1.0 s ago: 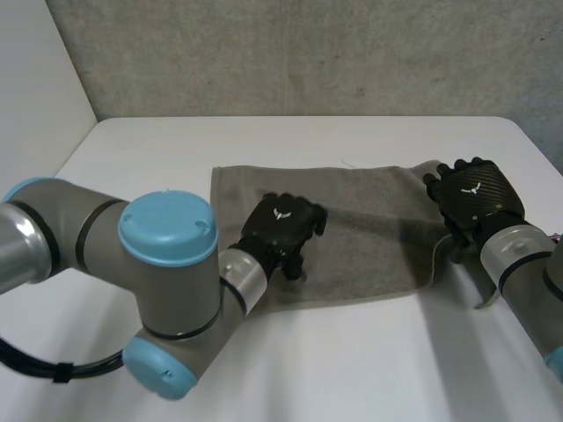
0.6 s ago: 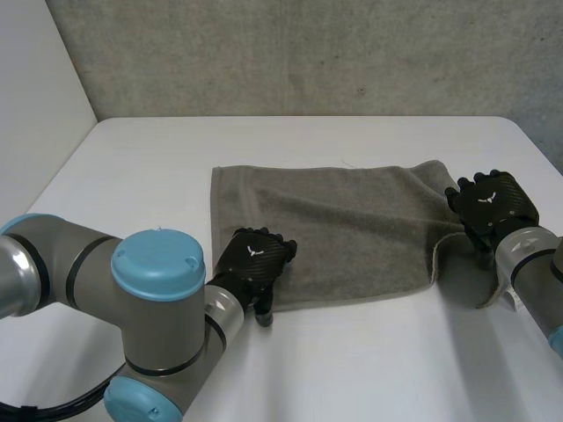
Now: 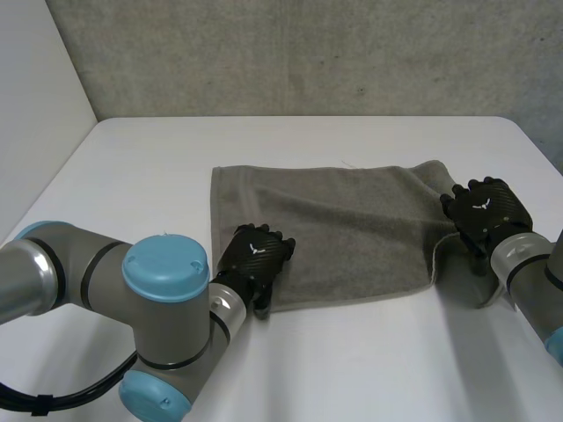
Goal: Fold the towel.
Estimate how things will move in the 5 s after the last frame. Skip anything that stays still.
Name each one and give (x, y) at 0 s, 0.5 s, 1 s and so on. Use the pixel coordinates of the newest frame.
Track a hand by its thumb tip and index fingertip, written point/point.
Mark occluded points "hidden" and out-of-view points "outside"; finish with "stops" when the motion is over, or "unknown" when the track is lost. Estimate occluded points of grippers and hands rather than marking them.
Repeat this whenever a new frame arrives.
gray towel: (347, 235) (347, 235) (347, 233) (353, 229) (356, 223) (339, 199) (323, 174) (251, 44) (284, 178) (295, 211) (300, 218)
left black robot hand: (262, 313)/(291, 249) (266, 310)/(294, 244) (267, 302)/(285, 243) (252, 279)/(271, 231) (238, 256)/(255, 217) (200, 191)/(213, 158) (162, 126)/(170, 98) (92, 28)/(97, 11) (116, 173)/(122, 151) (110, 214)/(120, 188) (97, 228)/(111, 198)
right black robot hand: (479, 270)/(444, 205) (475, 276)/(442, 210) (474, 277)/(441, 211) (486, 270)/(460, 214) (494, 264)/(476, 220) (475, 197)/(456, 163) (455, 130)/(435, 105) (440, 86)/(412, 51) (407, 240)/(387, 218) (440, 259)/(417, 235) (490, 245)/(462, 215)

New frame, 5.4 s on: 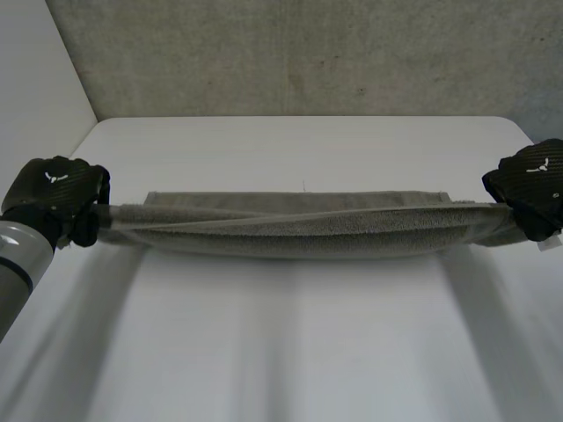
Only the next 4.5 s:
gray towel: (304, 224) (305, 230) (304, 234) (304, 234) (304, 235) (321, 236) (351, 238) (351, 241) (330, 244) (313, 247)
left black robot hand: (87, 239)/(103, 207) (128, 222)/(141, 195) (156, 218)/(166, 174) (152, 230)/(164, 159) (162, 247)/(174, 167) (169, 242)/(179, 157) (165, 219)/(172, 129) (173, 216)/(179, 125) (189, 227)/(195, 137) (202, 235)/(208, 147)
right black robot hand: (530, 233)/(497, 199) (477, 211)/(454, 185) (449, 203)/(428, 169) (465, 219)/(440, 163) (461, 258)/(439, 204) (451, 243)/(432, 200) (450, 184)/(433, 149) (438, 193)/(419, 160) (418, 249)/(396, 211) (403, 293)/(376, 251)

